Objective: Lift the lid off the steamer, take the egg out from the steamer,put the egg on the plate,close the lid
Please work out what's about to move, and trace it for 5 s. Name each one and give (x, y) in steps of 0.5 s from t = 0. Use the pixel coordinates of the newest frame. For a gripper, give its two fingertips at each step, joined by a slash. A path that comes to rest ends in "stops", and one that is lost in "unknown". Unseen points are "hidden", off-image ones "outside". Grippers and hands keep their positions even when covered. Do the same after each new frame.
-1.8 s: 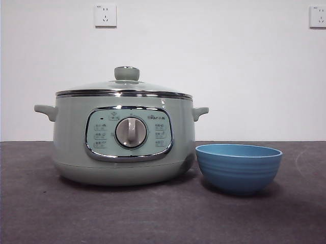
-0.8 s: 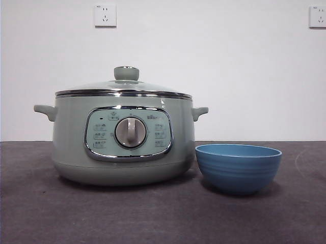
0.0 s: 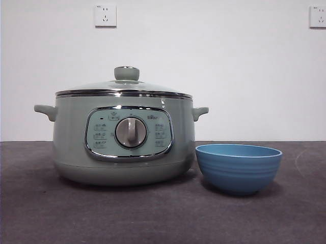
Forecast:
glass steamer lid with green knob: (124, 85) (124, 85) (124, 85) (124, 85) (124, 85) (124, 85) (124, 85) (124, 85) (124, 84) (113, 6) hidden
left gripper: outside outside outside outside (94, 42)/(124, 21) (113, 78)/(143, 70) (115, 80)/(139, 74) (117, 80)/(144, 76) (119, 80)/(140, 78) outside outside

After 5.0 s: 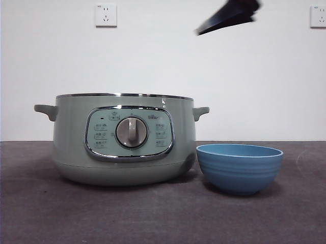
brown egg: hidden hidden hidden hidden hidden hidden (238, 96) (240, 134) hidden hidden hidden
right gripper: (166, 0)/(197, 34) (123, 64)/(165, 86) (97, 115)/(144, 128) (102, 135)/(136, 143) (110, 138)/(128, 142) outside (223, 103)/(250, 100) (225, 141)/(251, 139) (225, 172)/(250, 171) (211, 154)/(249, 153) (241, 19)/(281, 24)

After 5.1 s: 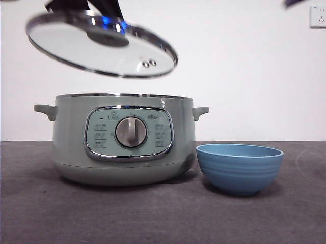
glass steamer lid with green knob: (102, 44) (126, 66) (125, 75) (126, 82) (125, 85) stops
left gripper: (99, 23)/(123, 24) (123, 51)/(146, 53) (123, 61)/(145, 63) (121, 75)/(143, 74) (118, 80)/(141, 79) (113, 80)/(142, 75) (93, 43)/(126, 27) outside outside outside outside

